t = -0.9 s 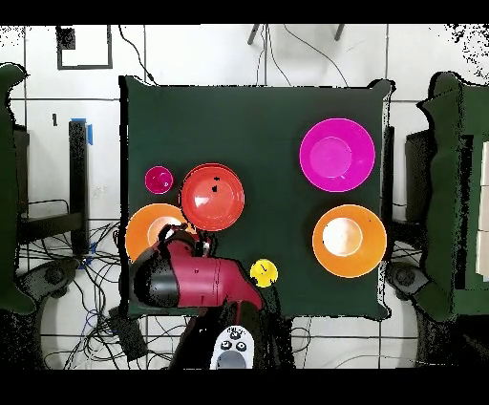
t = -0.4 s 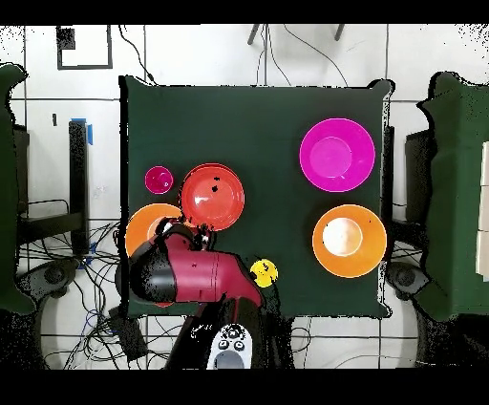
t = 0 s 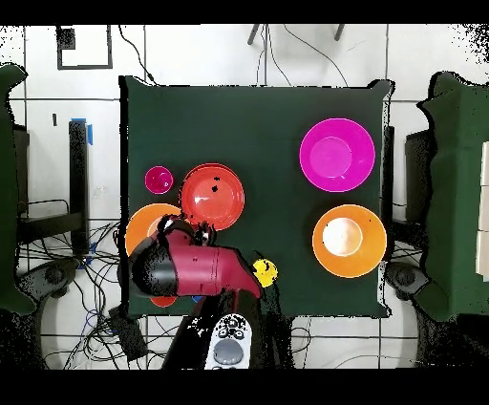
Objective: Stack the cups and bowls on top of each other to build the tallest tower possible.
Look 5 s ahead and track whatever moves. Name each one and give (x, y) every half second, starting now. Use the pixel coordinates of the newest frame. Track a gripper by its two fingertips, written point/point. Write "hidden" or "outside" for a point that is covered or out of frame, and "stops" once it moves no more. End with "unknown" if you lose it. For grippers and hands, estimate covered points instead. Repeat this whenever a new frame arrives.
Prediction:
gripper: (188, 215)/(204, 221) (192, 218)/(207, 223) (194, 219)/(208, 224) (194, 220)/(209, 225) (194, 220)/(208, 225) (193, 218)/(207, 223) (193, 218)/(207, 222) (193, 217)/(207, 222) (190, 217)/(205, 222) (198, 223)/(213, 229) (248, 225)/(262, 232)

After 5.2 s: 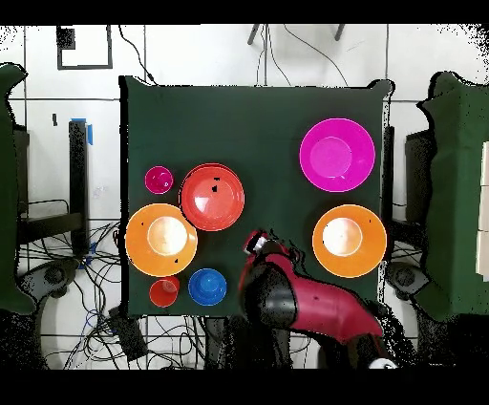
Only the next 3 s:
gripper: (263, 228)/(277, 236) (300, 248)/(314, 256) (300, 272)/(313, 278) (291, 281)/(304, 284) (292, 286)/(305, 290) (295, 282)/(308, 285) (304, 267)/(318, 270)

